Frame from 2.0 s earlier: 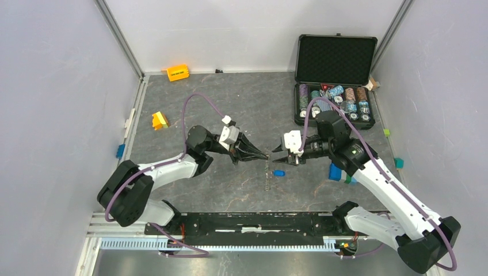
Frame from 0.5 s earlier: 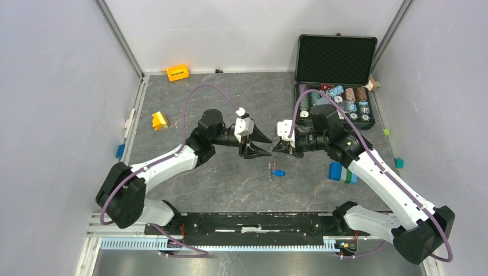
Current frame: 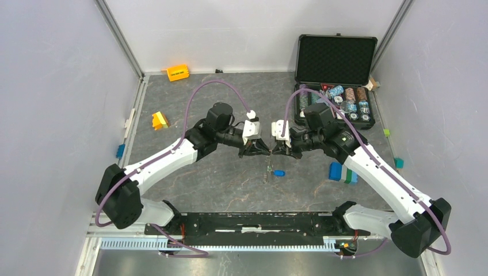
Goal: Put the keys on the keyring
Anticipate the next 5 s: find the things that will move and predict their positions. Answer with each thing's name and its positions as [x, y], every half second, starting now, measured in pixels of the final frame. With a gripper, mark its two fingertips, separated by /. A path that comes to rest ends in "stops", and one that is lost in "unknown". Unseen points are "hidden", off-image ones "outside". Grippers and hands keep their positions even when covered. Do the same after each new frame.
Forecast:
large metal keyring: [270, 166] [267, 168] [269, 169] [264, 170] [259, 173] [247, 180] [243, 183] [247, 182] [251, 178] [255, 174] [256, 174]
key with green tag: [268, 168] [262, 167] [266, 171] [262, 171] [259, 172] [253, 171] [251, 181] [249, 184] [253, 177] [258, 171] [262, 171]
robot's left gripper: [271, 152]/[271, 153] [270, 153]/[270, 153] [268, 156]/[268, 156] [267, 153]/[267, 153] [263, 155]/[263, 155] [246, 172]/[246, 172] [240, 179]/[240, 179] [246, 172]/[246, 172] [254, 161]/[254, 161] stops
robot's right gripper: [272, 152]/[272, 152] [272, 154]/[272, 154] [272, 157]/[272, 149] [272, 156]/[272, 147] [272, 161]/[272, 153] [272, 162]/[271, 155] [271, 166]/[269, 159] [263, 168]/[262, 163] [258, 165]/[257, 160] [257, 163]/[256, 160] [259, 161]/[259, 161]

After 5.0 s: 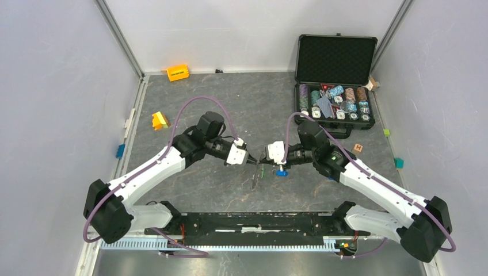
large metal keyring: [256, 175] [258, 171] [261, 166] [259, 166] [254, 169] [245, 179] stops
key with green tag: [262, 171] [258, 173] [259, 172] [259, 172] [257, 173] [254, 178] stops
robot's left gripper: [257, 162]/[257, 163] [256, 158]/[255, 163] [258, 154]/[258, 156] [258, 154]/[258, 154] [255, 159]/[255, 159] [244, 170]/[244, 170] stops
robot's right gripper: [259, 162]/[259, 162] [259, 159]/[259, 159] [258, 153]/[258, 153] [258, 153]/[258, 153] [261, 159]/[260, 152] [270, 160]/[270, 149] [279, 168]/[279, 158] [281, 175]/[281, 166] [275, 171]/[275, 164] [275, 173]/[275, 166] [275, 174]/[275, 169]

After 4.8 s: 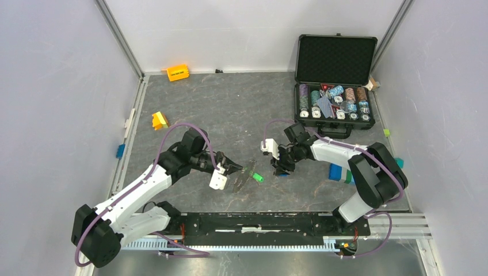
key with blue tag: [282, 173] [281, 173] [281, 170] [278, 164] [277, 166] [275, 172] [275, 172] [275, 172] [275, 172] [274, 171] [269, 169]
robot's right gripper: [275, 174]/[275, 169] [274, 171]/[274, 171] [276, 167]/[276, 167] [276, 158]/[276, 158] [274, 155]/[274, 155] [277, 166]/[277, 159] [275, 175]/[274, 166] [272, 174]/[271, 166] [270, 175]/[269, 167] [269, 175]/[268, 169] [268, 169]/[268, 169]

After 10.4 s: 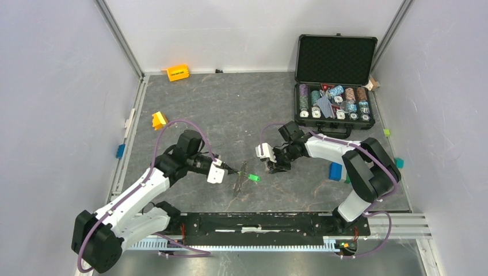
key with blue tag: [271, 169] [271, 169] [271, 168] [271, 159] hidden hidden hidden hidden hidden hidden hidden
robot's right gripper: [271, 172]/[270, 169] [271, 171]/[271, 171] [270, 169]/[270, 169] [268, 157]/[268, 157] [259, 157]/[259, 157] [254, 167]/[254, 167] [251, 170]/[251, 170] stops

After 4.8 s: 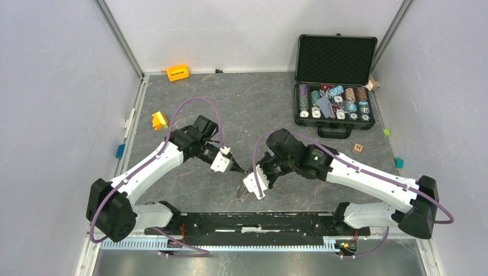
robot's right gripper: [249, 172]/[249, 172] [248, 173]/[248, 173] [245, 170]/[245, 170] [243, 170]/[243, 170] [242, 171]/[242, 171] [240, 165]/[240, 164] [255, 160]/[254, 158] [275, 182]/[273, 170] [274, 185]/[272, 175] stops

